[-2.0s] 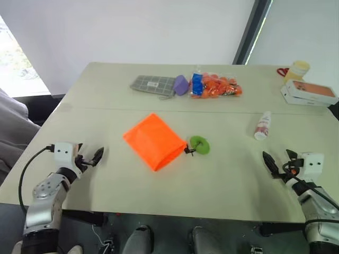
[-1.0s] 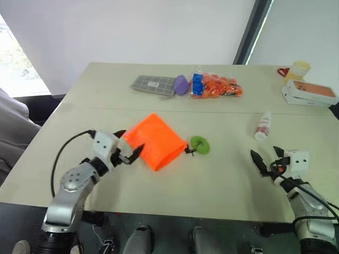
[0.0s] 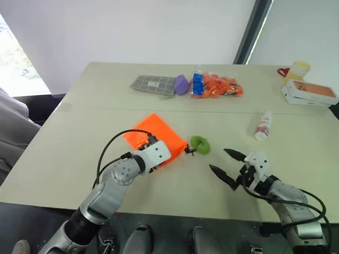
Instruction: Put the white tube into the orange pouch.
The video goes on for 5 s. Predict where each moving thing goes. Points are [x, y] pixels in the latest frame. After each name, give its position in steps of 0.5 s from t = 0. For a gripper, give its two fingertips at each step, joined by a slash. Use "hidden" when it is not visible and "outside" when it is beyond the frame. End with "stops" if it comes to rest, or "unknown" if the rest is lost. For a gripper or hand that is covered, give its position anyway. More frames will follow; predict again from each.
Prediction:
white tube: [263, 126] [263, 126] [263, 126] [263, 126] [262, 125] [234, 144] [204, 153] [177, 146] [160, 143] [155, 146] [150, 152]
green drawstring ring: [200, 145] [200, 145] [199, 145] [198, 145] [197, 145] [198, 145] hidden hidden [199, 145] [195, 145] [192, 147]
left gripper: [160, 147]/[166, 154] [153, 139]/[157, 142] [153, 134]/[156, 137] [154, 133]/[157, 136] [156, 133]/[159, 136] [156, 132]/[159, 135] [159, 135]/[162, 138] [162, 140]/[165, 144] [163, 143]/[166, 148] [149, 149]/[151, 152] [138, 152]/[141, 156]
right gripper: [209, 164]/[224, 149] [205, 166]/[219, 149] [221, 149]/[238, 138] [245, 132]/[267, 129] [256, 129]/[268, 128] [235, 154]/[244, 149] [208, 164]/[216, 158] [182, 154]/[189, 148] [164, 147]/[174, 138] [177, 160]/[192, 145] [195, 147]/[209, 138]

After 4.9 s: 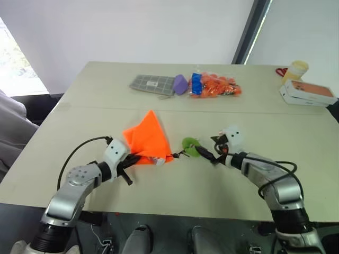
white tube: [150, 152] [150, 152] [149, 151] [151, 149] [154, 146] stops
orange drawstring pouch: [148, 141] [149, 141] [150, 141] [151, 140] [152, 140] [153, 138] [152, 138] [151, 138] [154, 139] stops
green drawstring ring: [192, 147] [191, 147] [194, 147] [196, 131] [197, 114] [199, 104] [193, 97] [188, 102] [200, 107] [201, 109] [199, 107]
left gripper: [138, 154]/[141, 157] [136, 146]/[142, 153] [132, 137]/[143, 146] [148, 129]/[159, 141] [163, 120]/[176, 135] [167, 122]/[178, 136] [163, 122]/[177, 136] [167, 118]/[185, 135] [169, 121]/[187, 139] [167, 120]/[181, 129] [181, 126]/[191, 134]
right gripper: [195, 147]/[210, 137] [194, 147]/[203, 141] [197, 147]/[200, 144] [198, 130]/[202, 128] [200, 113]/[204, 111] [202, 102]/[206, 101] [197, 95]/[200, 94] [192, 100]/[195, 99] [203, 107]/[206, 105] [204, 108]/[208, 107] [201, 107]/[205, 105]

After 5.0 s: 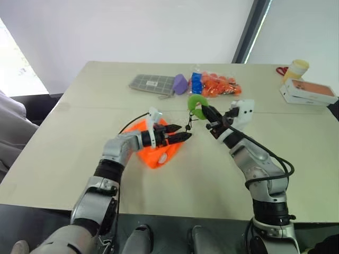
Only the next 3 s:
green drawstring ring: [199, 107] [199, 108] [199, 110] [199, 110] [211, 108] [212, 113] [209, 117]
left gripper: [182, 126]/[192, 134] [186, 127]/[192, 132] [190, 127]/[192, 130] [188, 128]/[191, 131] [178, 142]/[180, 145] [171, 144]/[177, 154] [167, 139]/[176, 153]
right gripper: [201, 106]/[204, 105] [201, 107]/[204, 106] [201, 108]/[204, 107] [201, 108]/[204, 107] [214, 106]/[217, 105] [214, 110]/[221, 110] [210, 115]/[229, 113]

